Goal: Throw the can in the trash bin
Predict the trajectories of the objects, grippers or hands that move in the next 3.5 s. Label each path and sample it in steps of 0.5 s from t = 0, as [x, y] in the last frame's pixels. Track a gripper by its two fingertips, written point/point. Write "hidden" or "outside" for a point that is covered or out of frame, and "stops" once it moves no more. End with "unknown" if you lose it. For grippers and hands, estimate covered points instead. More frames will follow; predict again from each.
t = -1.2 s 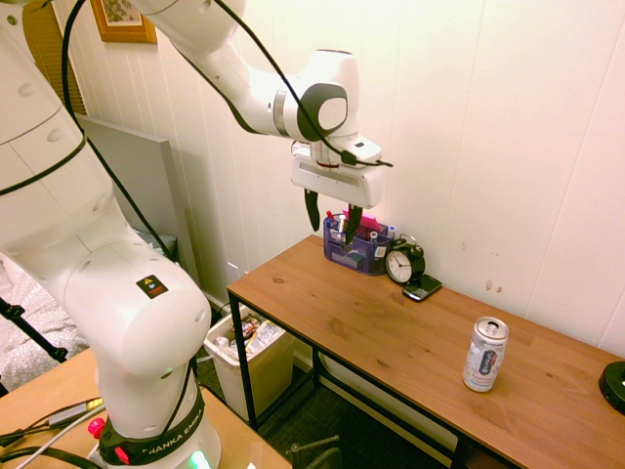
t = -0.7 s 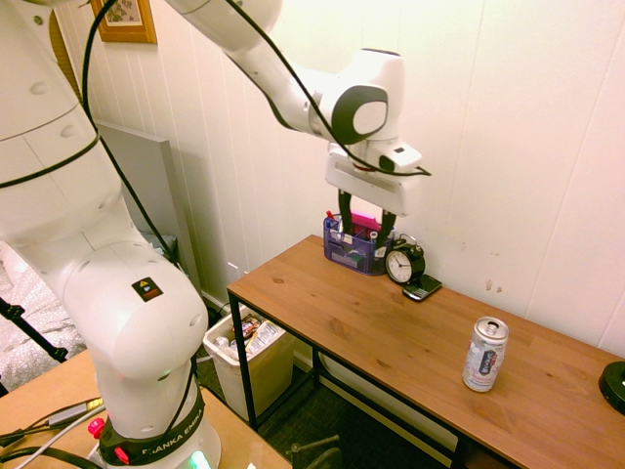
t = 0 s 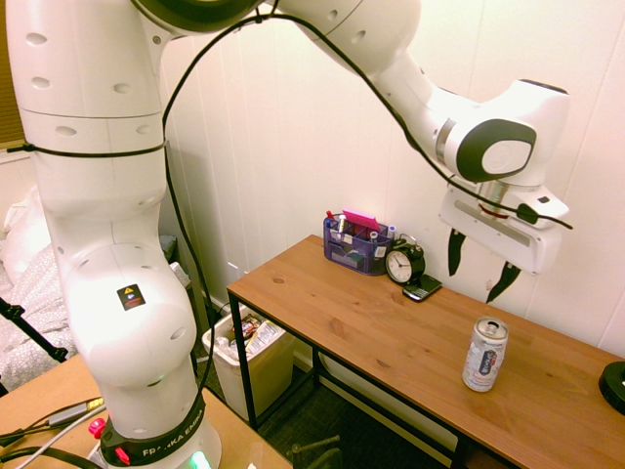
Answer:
silver drink can: [485, 355] [485, 355] [486, 356] [486, 357] [485, 358] [463, 339] [385, 278] [214, 237]
gripper: [483, 297]/[450, 272] [527, 317]/[489, 290] [524, 349]/[485, 321] [517, 358]/[478, 330] [505, 357]/[477, 337] [500, 346]/[477, 329] [397, 267]/[376, 258] [227, 227]/[211, 224]

